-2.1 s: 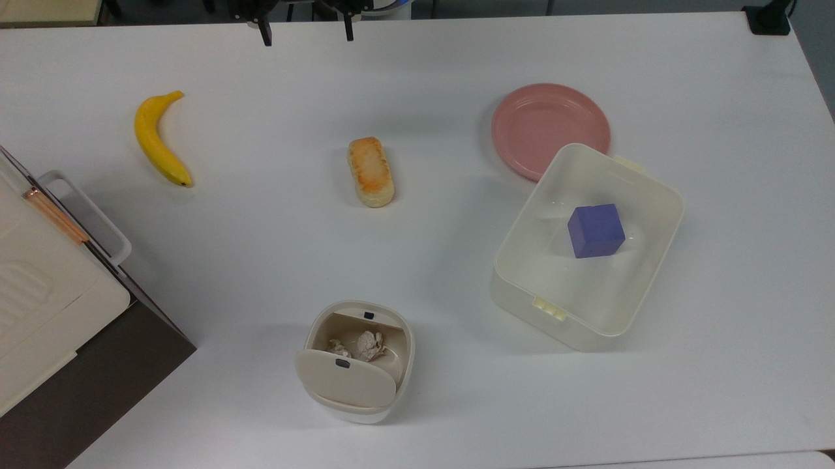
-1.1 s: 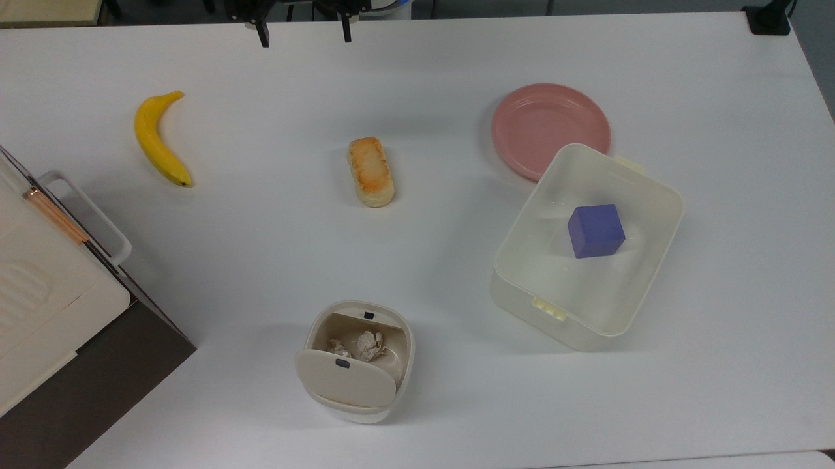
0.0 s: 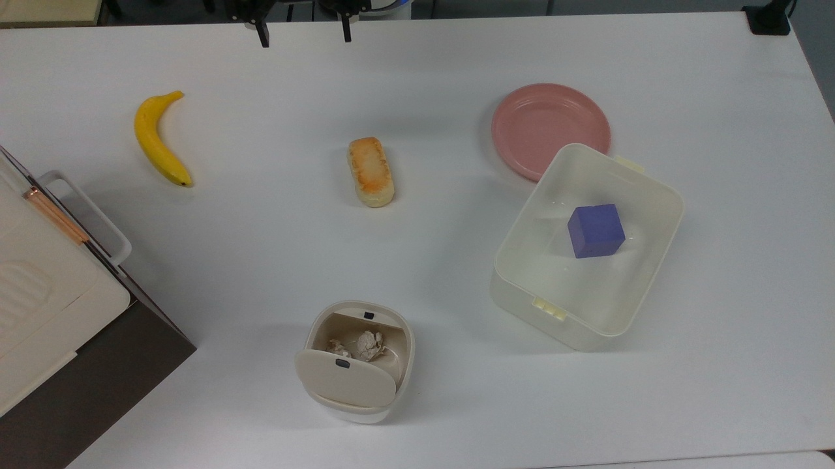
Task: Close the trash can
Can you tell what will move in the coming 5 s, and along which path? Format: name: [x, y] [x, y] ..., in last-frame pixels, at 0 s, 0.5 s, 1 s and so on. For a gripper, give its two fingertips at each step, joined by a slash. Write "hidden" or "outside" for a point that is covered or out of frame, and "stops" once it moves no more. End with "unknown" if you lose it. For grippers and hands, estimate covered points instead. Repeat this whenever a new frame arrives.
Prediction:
gripper: [272, 47]/[345, 42] [271, 47]/[345, 42] [272, 47]/[345, 42] [274, 56]/[346, 51] [279, 111]/[349, 106] [299, 190]/[324, 186] [301, 253]/[301, 253] [318, 291]/[319, 291] [326, 300]/[327, 300] [304, 330]/[305, 330] [294, 349]/[294, 349]

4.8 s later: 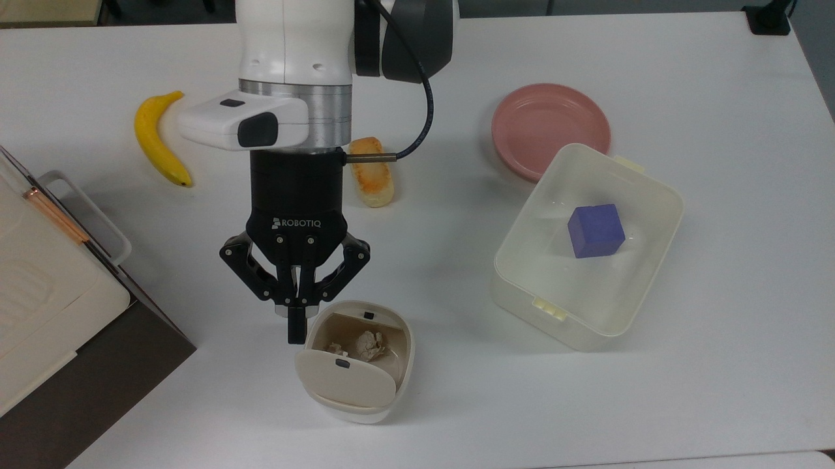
gripper: [296, 337]/[297, 337] [296, 366]/[297, 366] [304, 371]/[305, 371] [317, 372]/[318, 372] [315, 374]/[316, 374] [318, 373]/[319, 373] [322, 366]/[323, 366] [333, 361]/[334, 361] [347, 343]/[348, 343] [352, 339]/[353, 339] [351, 330]/[352, 330]

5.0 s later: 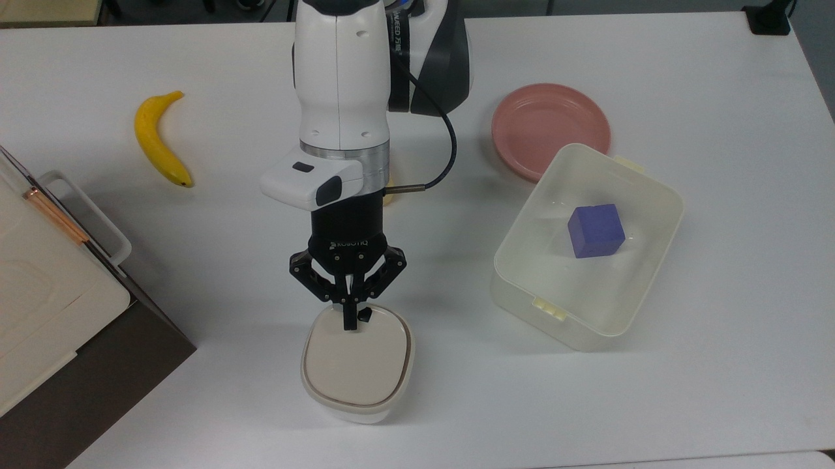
gripper: [352, 329]/[352, 329] [356, 320]/[356, 320] [356, 318]/[357, 318] [356, 315]/[357, 315] [356, 315]/[356, 315] [351, 318]/[352, 318] [350, 315]/[351, 315] [353, 205]/[353, 205] [380, 76]/[381, 75] [390, 49]/[391, 48] [377, 48]/[377, 48]

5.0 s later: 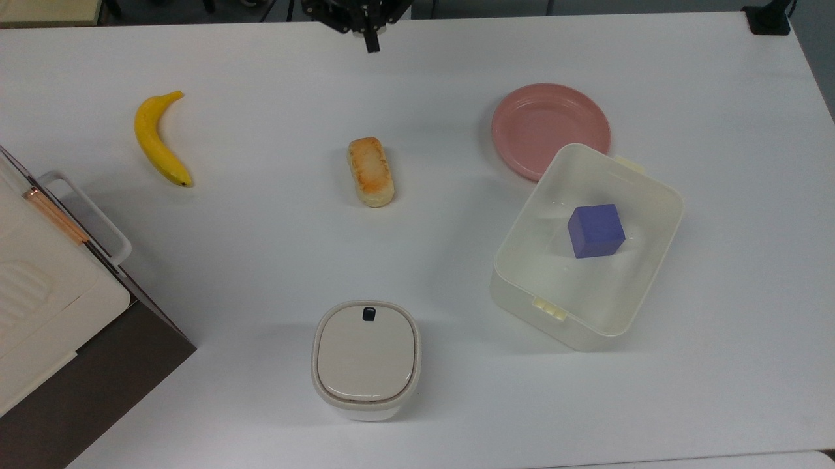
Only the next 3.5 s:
gripper: [375, 50]/[375, 50] [357, 75]/[358, 75] [337, 70]/[360, 68] [282, 41]/[357, 43] [271, 23]/[347, 25] stops

